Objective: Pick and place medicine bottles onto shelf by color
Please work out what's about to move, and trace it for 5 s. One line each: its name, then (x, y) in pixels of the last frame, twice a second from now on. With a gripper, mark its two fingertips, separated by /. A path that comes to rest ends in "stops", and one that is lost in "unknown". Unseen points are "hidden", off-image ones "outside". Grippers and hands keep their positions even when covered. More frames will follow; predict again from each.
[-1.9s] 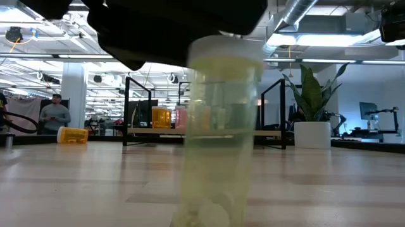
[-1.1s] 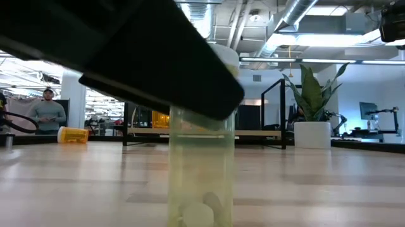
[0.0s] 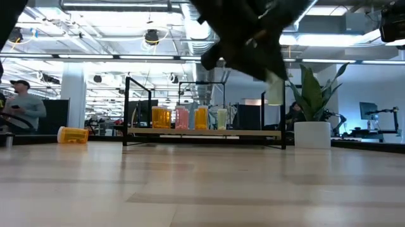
pale yellow pill bottle: (275, 81) (244, 87) (230, 94) (226, 107) (223, 114) (223, 115) stops
robot's left gripper: (275, 80)/(286, 77) (244, 87)/(252, 86) (229, 92)/(237, 92) (223, 105)/(230, 105) (222, 109)/(229, 109) (221, 111)/(229, 110) (224, 116)/(231, 116) stops

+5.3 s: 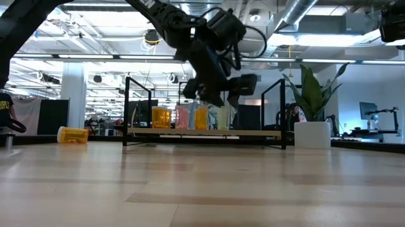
robot's left gripper: (225, 107)/(236, 107) (221, 62)/(231, 63) (142, 40)/(149, 39) (96, 69)/(99, 68) (92, 94)/(100, 94) (81, 108)/(89, 109) (81, 111)/(94, 113) (77, 111)/(95, 111) (74, 111)/(89, 112) (71, 126)/(80, 127) (69, 135)/(77, 135)

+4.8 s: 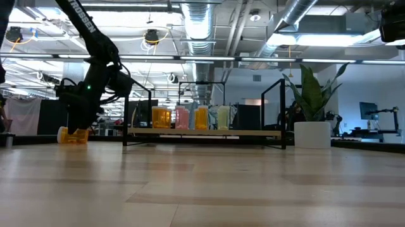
orange pill bottle: (73, 135) (78, 131) (82, 127) (89, 121) (105, 108) (121, 94) (139, 93) (150, 106) (150, 127) (153, 133) (153, 133)
robot's left gripper: (71, 133)/(79, 134) (70, 134)/(75, 133) (76, 131)/(80, 131) (79, 118)/(86, 119) (75, 95)/(84, 95) (111, 86)/(120, 84) (142, 84)/(150, 81) (145, 103)/(152, 101) (142, 129)/(150, 128) (143, 136)/(151, 136) (133, 141)/(151, 141)

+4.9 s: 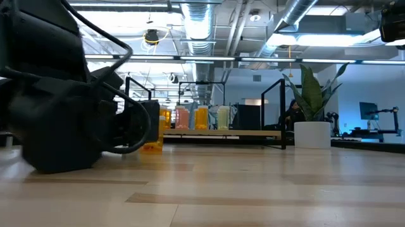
robot's left gripper: (136, 141)/(153, 141) (107, 103)/(129, 95) (114, 84)/(137, 75) (129, 98)/(166, 87) (135, 117)/(175, 114) (132, 122)/(171, 121) (129, 135)/(169, 137) (141, 136)/(165, 137) (142, 135)/(162, 136) (144, 128)/(161, 129) (142, 128)/(159, 129)

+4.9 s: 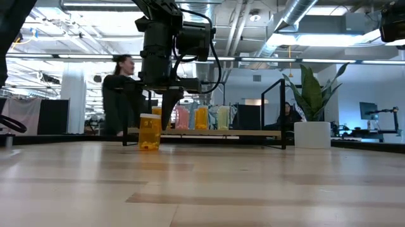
orange pill bottle: (150, 132) (152, 120) (156, 115) (155, 107) (155, 107) (155, 108) (153, 112) (153, 113) stops
robot's left gripper: (141, 128)/(160, 129) (144, 117)/(162, 117) (147, 112)/(164, 112) (147, 104)/(162, 103) (146, 105)/(160, 104) (148, 106)/(160, 104) (146, 109)/(158, 108) (148, 110)/(158, 109) (146, 110)/(156, 109) (145, 114)/(156, 113) (146, 116)/(158, 114)

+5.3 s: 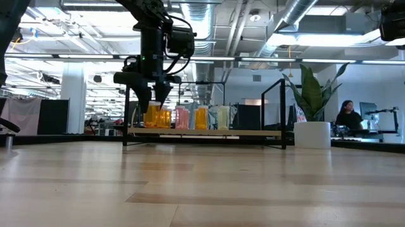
robot's left gripper: (146, 116)/(158, 114) (145, 114)/(160, 112) (150, 111)/(169, 107) (164, 85)/(184, 80) (137, 18)/(157, 11) (79, 29)/(91, 10) (94, 42)/(91, 23) (98, 61)/(95, 41) (102, 72)/(101, 55) (104, 64)/(101, 56) (103, 69)/(100, 62)

